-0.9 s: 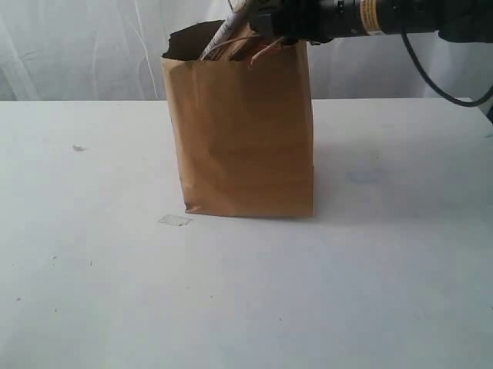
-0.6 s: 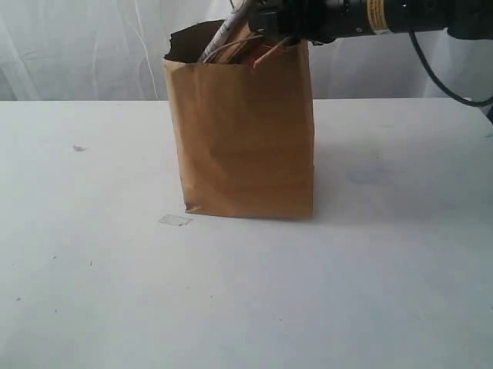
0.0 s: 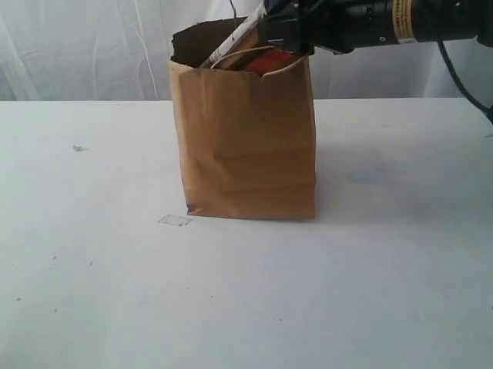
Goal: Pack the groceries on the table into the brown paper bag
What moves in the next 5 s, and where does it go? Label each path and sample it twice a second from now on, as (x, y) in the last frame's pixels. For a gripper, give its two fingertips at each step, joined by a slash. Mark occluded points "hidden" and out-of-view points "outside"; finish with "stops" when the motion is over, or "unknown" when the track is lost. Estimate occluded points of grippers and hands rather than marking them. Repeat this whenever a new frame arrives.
blue and white spaghetti packet: (236, 43) (243, 44) (256, 48) (275, 51) (289, 52) (295, 51) stops
brown paper bag: (246, 125) (249, 125) (255, 124) (259, 123) stops
robot's right gripper: (258, 27)/(288, 21) (264, 25)/(294, 20) (275, 25)/(305, 23) (295, 20)/(326, 21) (322, 15)/(351, 18) (340, 13)/(368, 18) (378, 8)/(401, 16) outside/(479, 14) outside outside outside

